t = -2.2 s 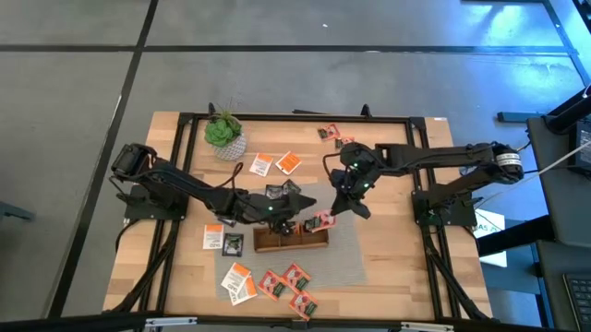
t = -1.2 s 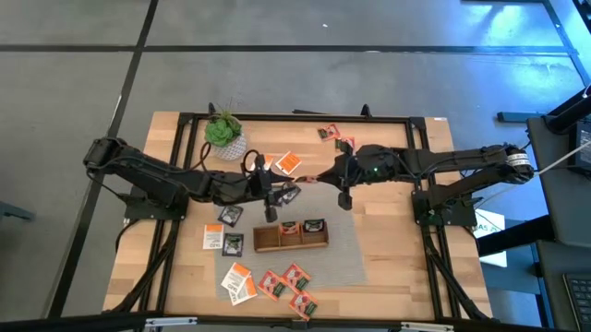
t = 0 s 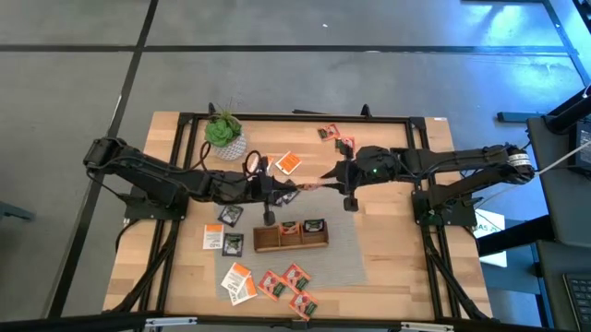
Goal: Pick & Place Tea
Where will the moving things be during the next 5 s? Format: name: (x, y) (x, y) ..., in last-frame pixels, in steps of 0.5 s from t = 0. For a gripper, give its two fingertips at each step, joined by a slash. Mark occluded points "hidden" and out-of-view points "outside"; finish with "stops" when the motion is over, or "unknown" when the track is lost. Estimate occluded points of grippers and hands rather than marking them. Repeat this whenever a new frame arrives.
red tea packet: (307, 186) (294, 219) (288, 224) stops
robot's left gripper: (297, 188)/(297, 188) (284, 219)/(284, 219) (282, 221)/(282, 221) (283, 224)/(283, 225) (284, 220)/(284, 220) (285, 225)/(285, 225) (285, 227)/(285, 227) (286, 222)/(286, 226) (290, 209)/(289, 213) (291, 205)/(291, 210) (281, 200)/(281, 205)
robot's right gripper: (322, 185)/(322, 177) (333, 177)/(334, 169) stops

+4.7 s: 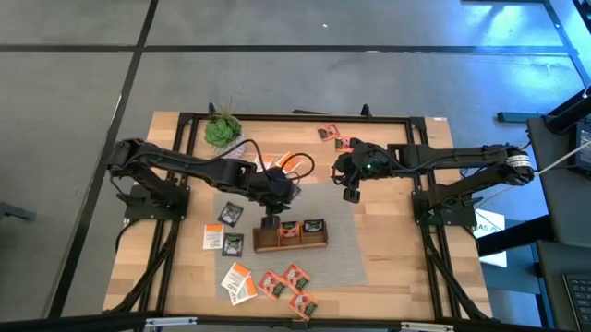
robot's left gripper: (289, 204)/(289, 208) (275, 199)/(275, 203) (263, 188)/(265, 191) (263, 186)/(264, 189) (263, 186)/(264, 190) (262, 188)/(263, 191) (266, 198)/(268, 201) stops
robot's right gripper: (331, 177)/(332, 169) (331, 177)/(332, 168) (327, 175)/(328, 166) (326, 165)/(328, 157) (312, 170)/(313, 162) (290, 175)/(291, 168) (285, 179)/(286, 173) (284, 183)/(285, 176) (282, 191)/(285, 180) (279, 191)/(282, 183) (280, 191)/(281, 187)

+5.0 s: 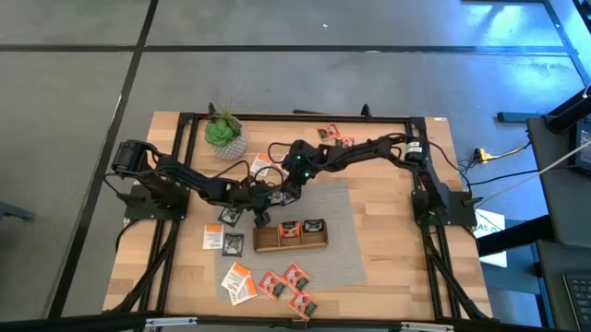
black tea packet: (274, 196) (274, 196) (274, 195) (275, 194) (275, 194) (279, 187) (291, 183) (311, 198) (319, 217) (316, 220) (314, 224)
robot's right gripper: (280, 191)/(281, 187) (279, 189)/(280, 187) (277, 189)/(278, 187) (276, 192)/(279, 188) (276, 190)/(277, 189) (277, 185)/(277, 185) (289, 173)/(289, 173) (317, 202)/(317, 201) (326, 211)/(326, 210) (319, 220)/(319, 219) (318, 223)/(318, 222)

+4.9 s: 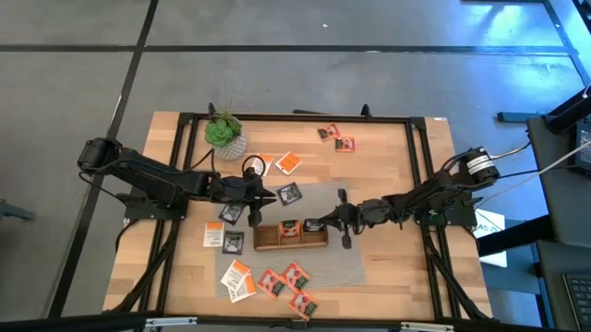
black tea packet: (289, 194) (289, 194) (289, 194) (289, 194) (289, 194) (290, 192) (290, 192) (290, 192) (290, 191) (301, 196) (316, 202)
robot's left gripper: (276, 196)/(277, 200) (276, 196)/(277, 200) (276, 197)/(277, 200) (275, 194)/(276, 197) (275, 190)/(277, 193) (280, 193)/(281, 196) (280, 193)/(281, 196) (280, 193)/(281, 196) (280, 193)/(281, 195) (285, 191)/(285, 194) (285, 185)/(286, 188)
robot's right gripper: (318, 223)/(318, 222) (317, 224)/(317, 222) (316, 224)/(316, 217) (318, 195)/(317, 189) (306, 178)/(310, 169) (295, 187)/(300, 181) (295, 192)/(299, 186) (296, 192)/(298, 189) (297, 189)/(297, 188) (302, 173)/(302, 173) (325, 199)/(325, 199)

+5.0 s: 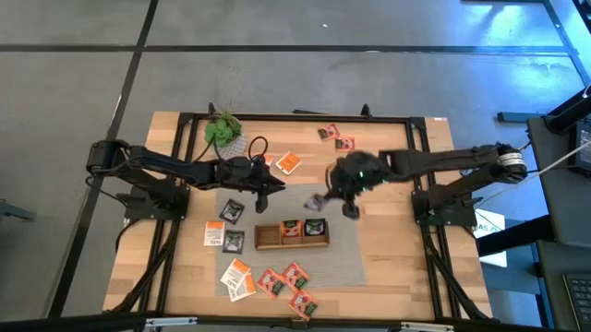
black tea packet: (316, 202) (315, 225) (316, 228) stops
robot's left gripper: (285, 185)/(286, 188) (285, 182)/(285, 186) (285, 182)/(285, 186) (285, 183)/(285, 186) (284, 183)/(285, 186) (284, 183)/(285, 186) (282, 185)/(283, 188) (274, 172)/(275, 174) (274, 167)/(275, 170) (278, 169)/(279, 172) (278, 171)/(278, 174)
robot's right gripper: (325, 199)/(325, 199) (324, 220)/(324, 220) (323, 224)/(323, 224) (323, 225)/(323, 224) (322, 225)/(322, 224) (322, 222)/(322, 220) (322, 217)/(321, 212) (307, 181)/(307, 177) (292, 160)/(293, 156) (294, 161)/(296, 158) (296, 166)/(298, 163)

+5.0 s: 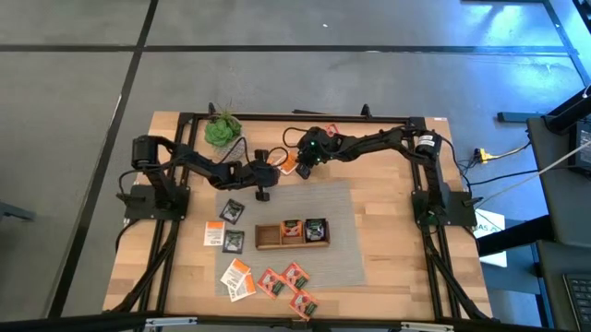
orange and white tea packet: (287, 163) (285, 164) (285, 166) (285, 168) (285, 169) (281, 170) (277, 170) (274, 170) stops
robot's left gripper: (278, 171)/(278, 174) (279, 172)/(279, 177) (276, 175)/(275, 181) (274, 177)/(273, 182) (273, 176)/(272, 181) (270, 178)/(269, 182) (269, 180)/(268, 184) (269, 179)/(267, 183) (268, 177)/(266, 181) (269, 180)/(267, 184) (268, 182)/(268, 183)
robot's right gripper: (296, 166)/(298, 163) (296, 169)/(298, 166) (295, 176)/(297, 173) (294, 179)/(295, 175) (294, 178)/(295, 175) (289, 175)/(291, 171) (282, 175)/(283, 171) (284, 180)/(286, 177) stops

